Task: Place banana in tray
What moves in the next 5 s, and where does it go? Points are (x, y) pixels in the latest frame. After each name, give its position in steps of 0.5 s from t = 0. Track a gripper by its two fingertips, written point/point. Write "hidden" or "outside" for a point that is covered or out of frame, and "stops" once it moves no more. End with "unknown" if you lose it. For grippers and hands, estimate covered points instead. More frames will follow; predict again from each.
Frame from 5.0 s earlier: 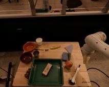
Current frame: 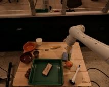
robot's right gripper: (67, 53)/(64, 43) (66, 52)/(63, 42) (65, 51)/(62, 42) (65, 51)/(62, 42) (64, 51)/(61, 42) (63, 51)/(60, 43) (62, 52)/(60, 43) (62, 52)/(60, 44) (61, 53)/(59, 45) (61, 54)/(59, 45) (61, 54)/(59, 46)

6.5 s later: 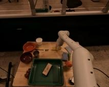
yellow banana: (57, 49) (57, 50) (57, 51) (58, 52) (58, 53) (58, 55) (59, 56) (59, 57) (59, 58) (58, 60) (58, 62)
robot's right gripper: (57, 50)/(56, 49) (57, 48)/(56, 47) (56, 45)/(55, 45) (57, 46)/(57, 46) (58, 48)/(58, 47) (59, 50)/(58, 50) (59, 54)/(59, 53) (60, 57)/(59, 57) (60, 60)/(59, 60) (59, 64)/(59, 63) (58, 66)/(58, 66)

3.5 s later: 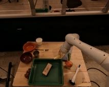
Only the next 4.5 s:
yellow banana: (59, 57) (59, 58) (58, 60) (58, 62) (58, 63) (57, 65) (57, 66) (57, 68) (56, 70) (56, 71)
robot's right gripper: (60, 57)/(59, 57) (60, 60)/(59, 60) (59, 64)/(59, 63) (58, 66)/(58, 66) (58, 68)/(57, 67) (58, 69)/(57, 69) (58, 70)/(57, 69) (59, 72)/(56, 70) (58, 73)/(55, 70) (61, 75)/(52, 68)

